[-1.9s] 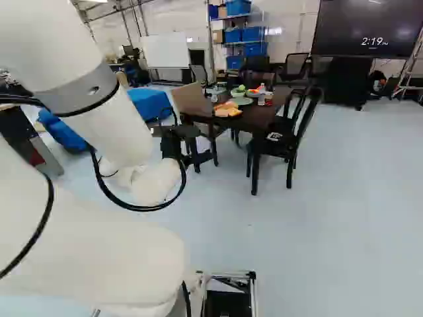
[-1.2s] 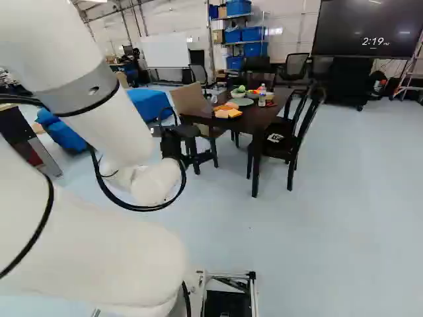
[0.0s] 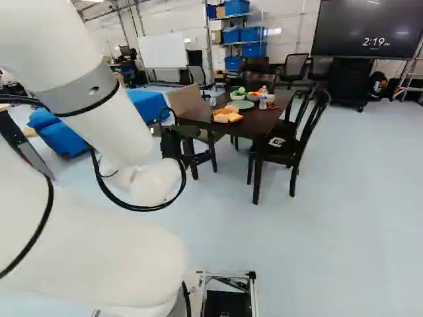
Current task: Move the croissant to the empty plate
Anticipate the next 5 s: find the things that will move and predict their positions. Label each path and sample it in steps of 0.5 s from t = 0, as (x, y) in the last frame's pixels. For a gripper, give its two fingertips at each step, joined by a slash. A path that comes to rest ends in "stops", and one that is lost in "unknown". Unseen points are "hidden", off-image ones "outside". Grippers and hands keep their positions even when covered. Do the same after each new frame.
golden-brown croissant: (222, 112) (223, 114) (225, 116) (229, 118) (233, 120) (230, 123) (218, 126) (205, 130) (196, 134) (193, 137) (192, 139)

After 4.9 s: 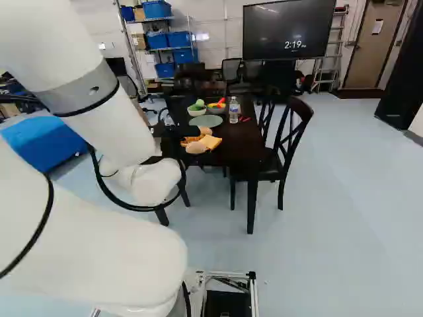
black robot gripper: (212, 155)/(200, 131) (212, 155)/(200, 131) (211, 145)/(199, 122) (208, 132)/(196, 108) (205, 122)/(189, 100) (205, 120)/(184, 101) (204, 120)/(178, 105) (203, 121)/(172, 110) (202, 124)/(169, 115) (201, 127)/(169, 118) (201, 128)/(171, 120)

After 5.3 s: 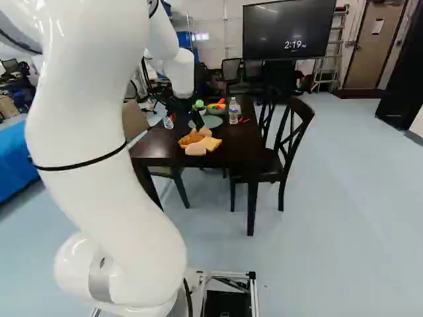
black robot gripper: (200, 129)/(172, 121) (201, 131)/(176, 122) (202, 131)/(176, 122) (202, 131)/(176, 122) (201, 131)/(177, 121) (197, 132)/(179, 120) (193, 133)/(182, 119) stops

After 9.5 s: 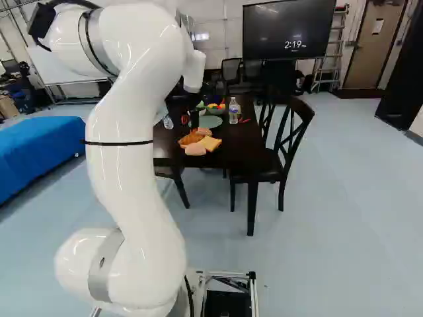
golden-brown croissant: (192, 140) (192, 140) (192, 140) (192, 140) (191, 139) (190, 139) (190, 139) (190, 139) (190, 138) (189, 134) (188, 128)
black robot gripper: (195, 129)/(184, 124) (195, 132)/(185, 127) (196, 135)/(185, 130) (196, 138)/(186, 133) (195, 137)/(187, 134) (195, 137)/(188, 135) (194, 137)/(188, 135) (194, 137)/(188, 135) (194, 136)/(188, 134) (193, 131)/(187, 129) (192, 125)/(186, 123)

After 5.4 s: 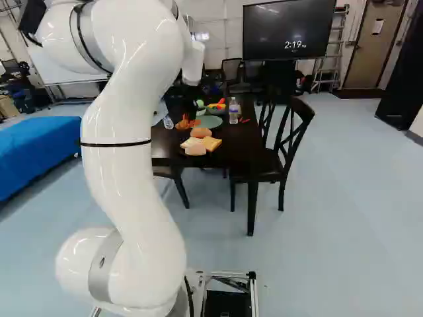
golden-brown croissant: (188, 124) (188, 115) (189, 111) stops
black robot gripper: (192, 121)/(186, 120) (192, 112)/(186, 111) (193, 109)/(187, 107) stops

